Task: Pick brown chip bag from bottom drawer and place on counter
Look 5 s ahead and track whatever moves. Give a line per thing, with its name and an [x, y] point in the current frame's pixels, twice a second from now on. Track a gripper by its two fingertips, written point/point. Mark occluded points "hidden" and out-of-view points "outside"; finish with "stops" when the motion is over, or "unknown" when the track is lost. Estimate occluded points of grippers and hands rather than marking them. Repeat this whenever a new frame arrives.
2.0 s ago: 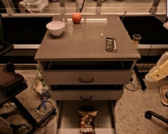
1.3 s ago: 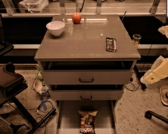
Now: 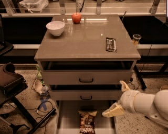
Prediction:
robot gripper with yellow fingers: [103, 115]/[120, 82] [100, 116]/[116, 84] [96, 120]/[112, 90] [91, 124]/[106, 97] [88, 128]/[103, 105] [86, 132]/[100, 110] [85, 132]/[100, 111] [84, 129]/[98, 111] [83, 126]/[97, 110] [84, 129]/[97, 112] [84, 133]/[97, 118]

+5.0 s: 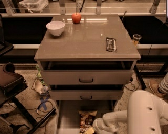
brown chip bag: [87, 126] [87, 126] [87, 125] [88, 125] [88, 124] [89, 124] [92, 124] [98, 120] [103, 116] [106, 115] [107, 115]
robot gripper with yellow fingers: [84, 133]/[97, 118] [84, 133]/[96, 121] [85, 133]/[92, 125] [85, 132]/[89, 127] [86, 131]/[89, 128] [87, 130]/[90, 127] [90, 128]/[93, 125] [96, 123]/[99, 120] [102, 119]/[104, 116] [105, 118]/[108, 115] [106, 118]/[108, 114]

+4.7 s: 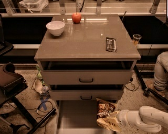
brown chip bag: [107, 115] [107, 115] [106, 115] [110, 112] [113, 104] [116, 94] [119, 84] [121, 82] [130, 75] [132, 59] [124, 38]
robot gripper with yellow fingers: [106, 118]/[109, 114] [106, 118]/[108, 114] [105, 116]/[108, 113] [109, 113]/[112, 109] [112, 105]/[116, 101] [114, 94]/[119, 90] [117, 83]/[122, 79] [119, 81]/[124, 75] [126, 73]/[133, 66] [129, 56]/[135, 49] [123, 34]/[129, 28]

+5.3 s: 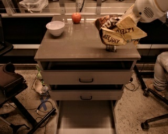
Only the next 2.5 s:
brown chip bag: [117, 31] [110, 31] [102, 37] [101, 37] [100, 43] [99, 48]
robot gripper with yellow fingers: [116, 25]/[121, 19] [109, 26]/[114, 20] [102, 32]/[107, 26] [102, 33]/[106, 27] [99, 37]/[105, 26] [98, 41]/[104, 25]

